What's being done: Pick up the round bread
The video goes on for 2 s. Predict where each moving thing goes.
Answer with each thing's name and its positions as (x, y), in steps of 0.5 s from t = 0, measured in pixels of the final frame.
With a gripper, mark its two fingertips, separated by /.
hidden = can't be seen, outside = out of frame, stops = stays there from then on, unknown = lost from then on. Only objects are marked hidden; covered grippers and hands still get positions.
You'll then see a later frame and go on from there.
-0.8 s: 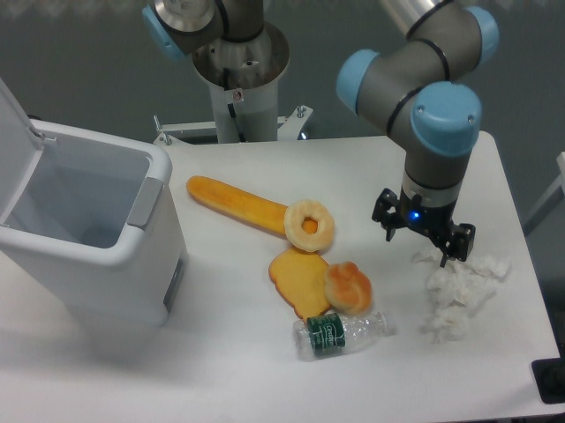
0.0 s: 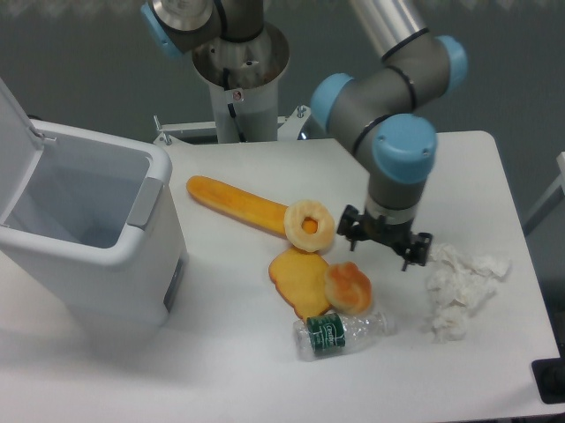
round bread roll: (348, 287) (348, 287) (348, 287) (358, 292) (389, 298)
clear bottle with green label: (343, 334) (343, 334) (343, 334) (347, 341) (352, 341)
gripper: (405, 262)/(357, 246) (367, 268)/(324, 249) (369, 280)/(327, 261) (352, 275)/(348, 274) (379, 280)/(379, 280)

